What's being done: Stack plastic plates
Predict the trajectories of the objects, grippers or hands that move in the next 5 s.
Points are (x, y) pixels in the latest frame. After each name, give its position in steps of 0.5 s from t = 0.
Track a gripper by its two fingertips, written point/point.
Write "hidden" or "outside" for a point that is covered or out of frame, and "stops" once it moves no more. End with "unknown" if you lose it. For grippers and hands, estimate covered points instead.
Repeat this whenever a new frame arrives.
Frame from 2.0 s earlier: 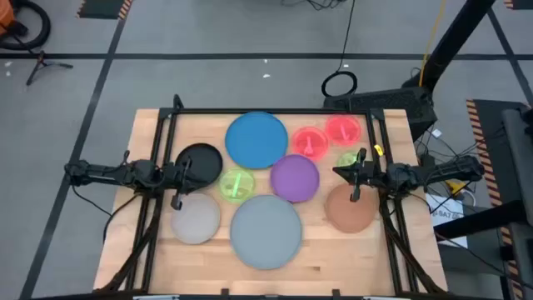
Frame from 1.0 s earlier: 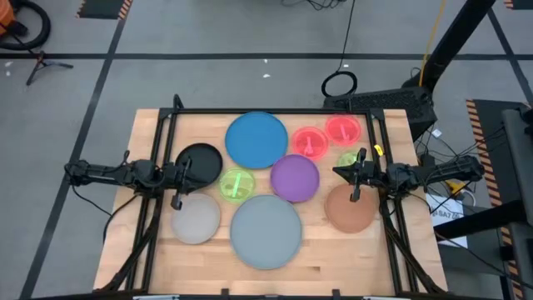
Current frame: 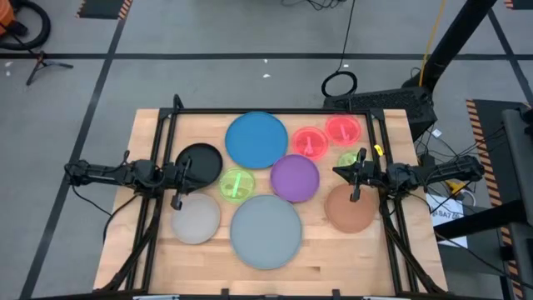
robot's left gripper: (208, 184)/(208, 186) (205, 180)/(205, 182) (195, 161)/(195, 163) (196, 158)/(196, 160) (197, 157)/(197, 159) (201, 163)/(200, 164) (223, 167)/(223, 169) (252, 184)/(252, 186) (264, 192)/(264, 194) stops
robot's right gripper: (332, 170)/(332, 170) (332, 170)/(332, 170) (333, 170)/(333, 170) (334, 167)/(334, 167) (339, 161)/(339, 161) (337, 154)/(337, 154) (335, 154)/(335, 154) stops

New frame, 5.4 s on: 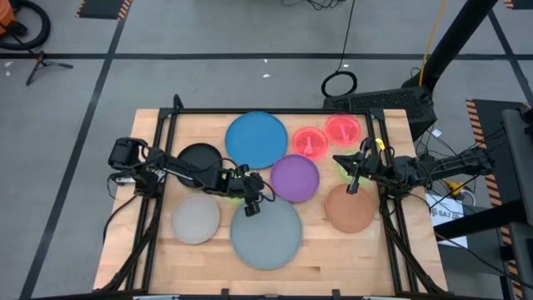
large gray plate: (266, 232) (266, 232) (266, 233) (266, 234) (265, 236) (260, 231) (259, 201) (258, 172) (253, 145) (250, 131) (250, 133)
robot's left gripper: (261, 188)/(263, 193) (262, 187)/(264, 196) (262, 193)/(264, 202) (262, 197)/(263, 203) (262, 200)/(262, 200) (257, 198)/(257, 198) (250, 176)/(250, 177) (239, 139)/(239, 139) (227, 104)/(227, 104) (228, 107)/(228, 107) (229, 108)/(229, 108)

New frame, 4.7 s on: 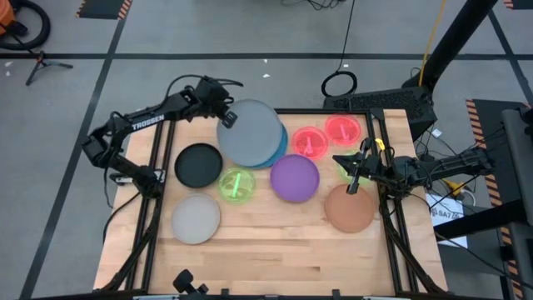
robot's left gripper: (228, 107)/(228, 107) (229, 108)/(229, 108) (229, 108)/(229, 108) (227, 110)/(228, 110) (227, 110)/(227, 110) (229, 111)/(234, 116) (251, 150)/(252, 159) (257, 163)/(257, 171) (264, 167)/(264, 175) (260, 161)/(262, 169) (258, 158)/(259, 166)
robot's right gripper: (333, 157)/(333, 157) (333, 157)/(333, 157) (333, 157)/(333, 157) (333, 157)/(333, 157) (332, 158)/(332, 158) (337, 150)/(337, 150) (335, 150)/(335, 150) (322, 156)/(322, 156) stops

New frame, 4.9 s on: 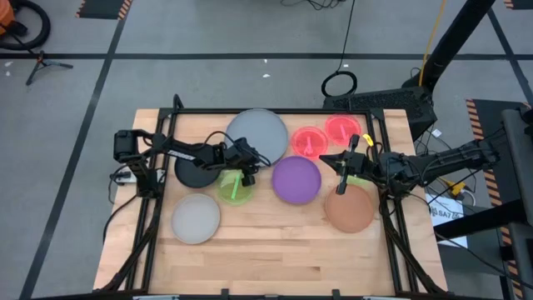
purple plate: (297, 179) (297, 179) (297, 179) (297, 179) (297, 179) (297, 179) (297, 179) (289, 167) (275, 148) (263, 134) (259, 132)
robot's left gripper: (259, 159)/(260, 166) (257, 155)/(259, 163) (250, 147)/(251, 155) (237, 144)/(238, 153) (235, 145)/(236, 154) (235, 145)/(236, 154) (235, 145)/(236, 154) (235, 145)/(236, 154) (230, 138)/(232, 147) (226, 134)/(229, 143) (226, 134)/(229, 143)
robot's right gripper: (320, 156)/(320, 156) (320, 156)/(320, 156) (315, 154)/(315, 154) (299, 173)/(299, 173) (293, 190)/(293, 188) (293, 205)/(293, 197) (296, 208)/(296, 202) (296, 203)/(296, 202) (286, 181)/(286, 180) (258, 151)/(258, 151) (261, 154)/(261, 152)

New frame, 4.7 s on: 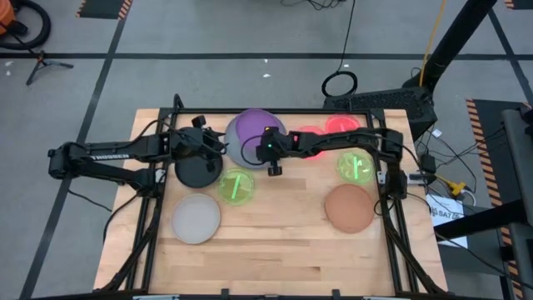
robot's left gripper: (226, 134)/(229, 143) (226, 134)/(229, 143) (224, 135)/(228, 143) (214, 143)/(218, 151) (212, 135)/(214, 142) (207, 142)/(208, 149) (210, 145)/(211, 151) (211, 145)/(212, 152) (211, 146)/(212, 152) (213, 148)/(213, 155) (217, 146)/(217, 153)
robot's right gripper: (261, 153)/(261, 152) (260, 154)/(260, 151) (273, 154)/(273, 147) (291, 162)/(291, 157) (296, 158)/(297, 153) (297, 165)/(298, 159) stops

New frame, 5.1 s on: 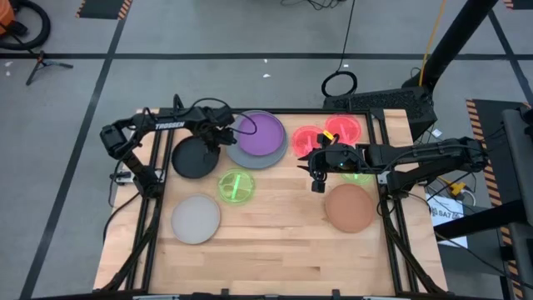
black plate: (195, 157) (195, 157) (195, 157) (195, 157) (195, 157) (195, 156) (198, 156) (200, 155) (207, 151) (234, 135) (256, 123)
robot's left gripper: (219, 145)/(218, 152) (216, 140)/(213, 147) (215, 141)/(211, 148) (215, 139)/(212, 145) (216, 139)/(213, 145) (215, 144)/(212, 150) (214, 145)/(211, 149) (204, 145)/(203, 145) (208, 128)/(208, 128) (232, 109)/(232, 109) (239, 106)/(239, 106)

